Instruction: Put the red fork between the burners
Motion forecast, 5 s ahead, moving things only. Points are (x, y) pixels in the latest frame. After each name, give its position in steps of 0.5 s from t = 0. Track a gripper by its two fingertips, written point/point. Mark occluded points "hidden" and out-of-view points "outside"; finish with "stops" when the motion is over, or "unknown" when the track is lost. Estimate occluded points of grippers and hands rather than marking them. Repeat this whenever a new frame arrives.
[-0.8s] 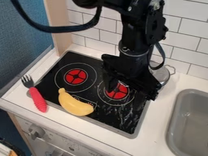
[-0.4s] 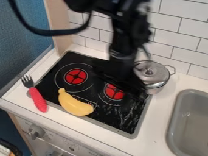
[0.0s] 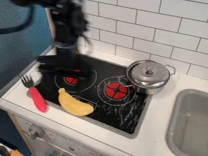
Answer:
fork with red handle: (35, 94) (35, 94) (35, 94) (35, 94) (35, 94) (32, 90) (45, 79) (71, 67) (102, 69) (103, 75) (103, 75)
black robot gripper: (49, 90)/(82, 94) (34, 93)/(64, 90) (19, 96)/(46, 85) (25, 101)/(47, 88) (28, 100)/(40, 92) (25, 93)/(38, 88) (38, 80)/(51, 76) (65, 65)/(77, 65) (98, 67)/(108, 70) (99, 72)/(109, 76) (94, 65)/(109, 70)

